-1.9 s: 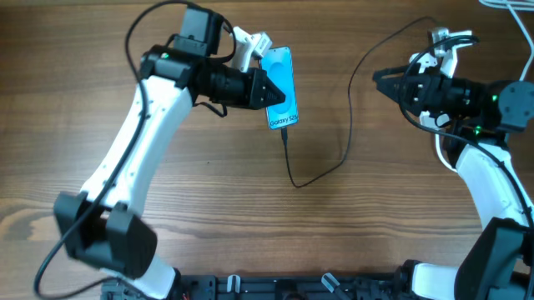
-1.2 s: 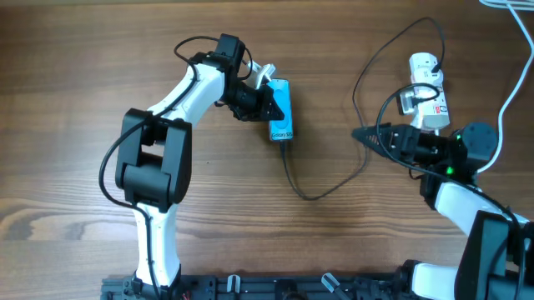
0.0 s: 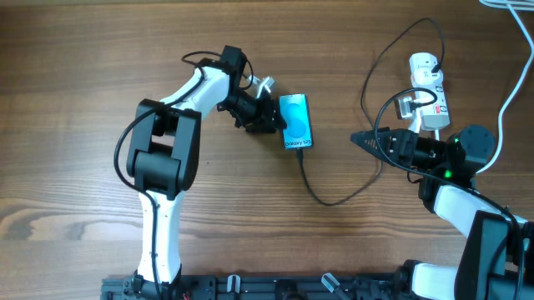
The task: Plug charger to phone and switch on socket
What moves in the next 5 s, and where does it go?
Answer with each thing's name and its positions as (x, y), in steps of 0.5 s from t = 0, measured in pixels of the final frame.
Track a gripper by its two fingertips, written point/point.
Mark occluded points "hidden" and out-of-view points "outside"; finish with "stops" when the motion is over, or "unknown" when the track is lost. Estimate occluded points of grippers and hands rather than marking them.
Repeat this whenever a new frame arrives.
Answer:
robot's left gripper: (277, 131)/(286, 128) (239, 121)/(255, 118) (116, 190)/(160, 186) (72, 244)/(129, 224) stops
robot's right gripper: (358, 140)/(352, 137) (356, 140)/(353, 138) (347, 126)/(347, 126) (413, 111)/(413, 111) (451, 87)/(452, 88) (441, 86)/(441, 86) (438, 86)/(438, 87) (438, 88)/(438, 89) (432, 87)/(432, 88) (446, 79)/(446, 79) (448, 86)/(448, 86)

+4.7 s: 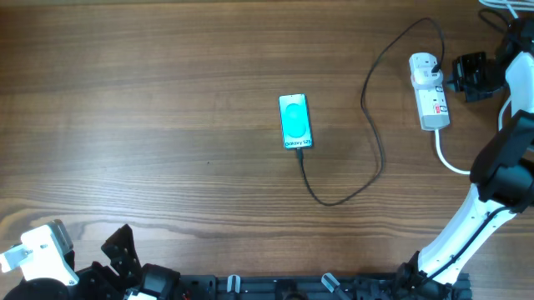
robot's right gripper: (446, 82)/(446, 82) (447, 85)/(447, 85) (441, 85)/(441, 86) (441, 88)/(441, 88) (438, 88)/(438, 89) (456, 84)/(456, 84) (503, 142)/(509, 148) (428, 226)/(480, 244) (399, 196)/(447, 193) (376, 165)/(423, 145) (373, 159)/(416, 146)

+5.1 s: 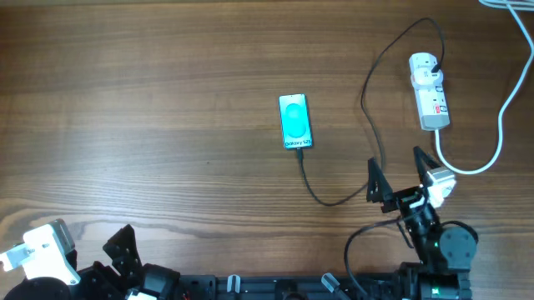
robot's left gripper: (75, 248)/(130, 228) (75, 248)/(130, 228) (75, 248)/(130, 228) (89, 234)/(136, 210) (143, 188)/(177, 173) (148, 162)/(187, 158) stops

